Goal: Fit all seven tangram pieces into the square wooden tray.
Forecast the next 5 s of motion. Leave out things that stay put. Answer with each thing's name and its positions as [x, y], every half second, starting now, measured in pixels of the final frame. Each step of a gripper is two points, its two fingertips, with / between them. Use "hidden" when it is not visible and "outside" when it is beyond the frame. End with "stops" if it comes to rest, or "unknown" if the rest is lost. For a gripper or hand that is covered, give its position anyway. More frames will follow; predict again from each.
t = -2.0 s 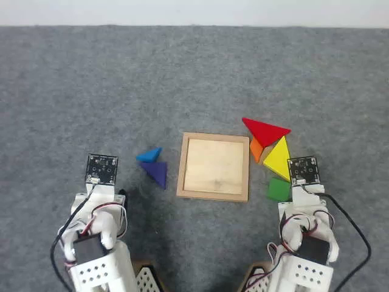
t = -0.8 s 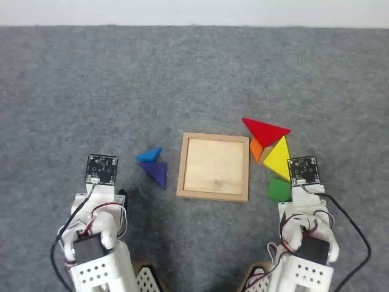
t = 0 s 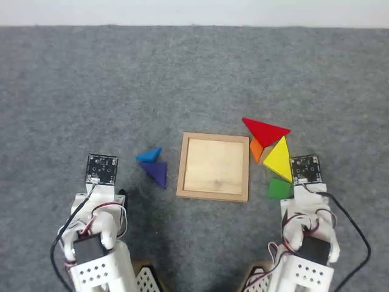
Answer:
yellow large triangle: [280, 159] [280, 159] [279, 160] [279, 161] [280, 161] [281, 161] [281, 161] [281, 159] [277, 153] [259, 147] [223, 149]
red large triangle: [266, 131] [266, 131] [265, 131] [264, 130] [264, 130] [264, 130] [265, 130] [265, 128] [267, 123] hidden [268, 123]
orange parallelogram: [257, 148] [257, 148] [257, 148] [257, 148] [256, 148] [256, 148] [255, 148] [255, 147] [254, 143] hidden [256, 140]
right gripper: [294, 195]/[299, 195] [294, 185]/[300, 184] [285, 172]/[297, 168] [275, 159]/[294, 151] [271, 154]/[293, 146] [270, 155]/[292, 149] [270, 155]/[292, 151] [272, 153]/[290, 150] [268, 146]/[286, 144] [251, 142]/[266, 137] [219, 155]/[224, 140]

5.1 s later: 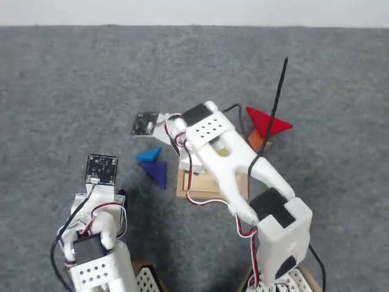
orange parallelogram: [256, 140] [256, 140] [256, 140] [256, 140] [256, 140] [256, 140] [256, 140] [255, 140] [255, 142] [255, 147] [255, 155]
brown small triangle: [263, 147] [263, 147] [263, 147] [263, 147] [263, 147] [263, 147] [263, 147] [262, 148] [262, 149] [265, 152] [270, 156]
right gripper: [210, 158]/[213, 141] [214, 156]/[215, 138] [216, 155]/[216, 136] [216, 154]/[217, 133] [213, 150]/[216, 131] [208, 151]/[213, 135] [229, 143]/[234, 130] [264, 132]/[274, 120] [263, 129]/[276, 114] [266, 131]/[281, 113] [275, 136]/[285, 114]

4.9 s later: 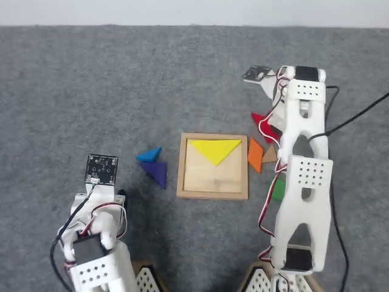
red large triangle: [272, 127] [272, 127] [270, 127] [270, 127] [275, 128] [284, 131] [246, 138] [200, 163] [194, 164] stops
brown small triangle: [270, 156] [270, 156] [270, 160] [269, 163] [270, 164] [270, 164] hidden [270, 164] [270, 164] hidden hidden
right gripper: [275, 135]/[286, 114] [274, 137]/[281, 116] [269, 138]/[273, 117] [266, 138]/[269, 118] [268, 137]/[273, 119] [274, 141]/[279, 123] [244, 153]/[243, 134] [210, 169]/[196, 156] [205, 161]/[187, 156] [213, 155]/[194, 143] [212, 151]/[209, 136]

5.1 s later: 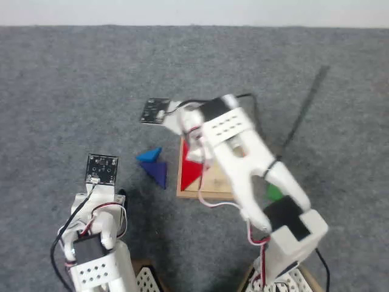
orange parallelogram: [256, 154] [256, 154] [256, 154] [256, 154] [255, 155] [255, 155] [255, 155] [260, 151] [265, 148] [269, 145] hidden
right gripper: [210, 150]/[213, 135] [188, 162]/[194, 152] [194, 157]/[201, 148] [184, 154]/[190, 146] [181, 164]/[187, 157] [188, 153]/[194, 147] [264, 162]/[273, 158] [265, 158]/[277, 153] [266, 155]/[282, 149] [266, 152]/[285, 146] [264, 149]/[281, 144]

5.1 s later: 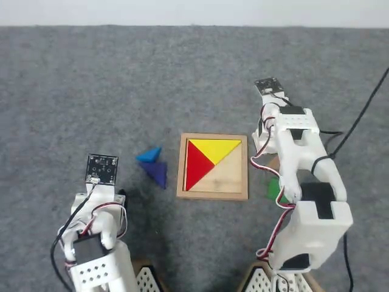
orange parallelogram: hidden hidden hidden hidden [281, 142] [281, 147] [283, 148] [291, 147] [290, 147] [282, 149] [271, 151]
right gripper: [263, 148]/[280, 144] [257, 151]/[276, 145] [258, 150]/[277, 145] [268, 142]/[287, 140] [278, 135]/[297, 135] [270, 143]/[292, 140] [273, 146]/[292, 141] [283, 143]/[299, 140] [282, 141]/[298, 140] [275, 142]/[290, 141] [264, 144]/[280, 143]

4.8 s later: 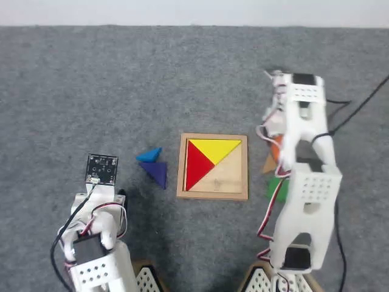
orange parallelogram: [277, 150] [262, 154] [247, 158] [232, 162] stops
brown small triangle: [270, 165] [270, 165] [270, 165] [270, 165] [269, 166] [269, 166] [268, 168] [265, 176] [265, 179] [261, 178] [261, 174]
right gripper: [270, 142]/[286, 142] [254, 146]/[271, 145] [238, 149]/[257, 147] [221, 152]/[242, 150] [236, 158]/[256, 156] [250, 164]/[270, 162] [261, 169]/[281, 167] [262, 169]/[281, 168] [259, 176]/[278, 174] [253, 180]/[272, 177] [252, 176]/[270, 173]

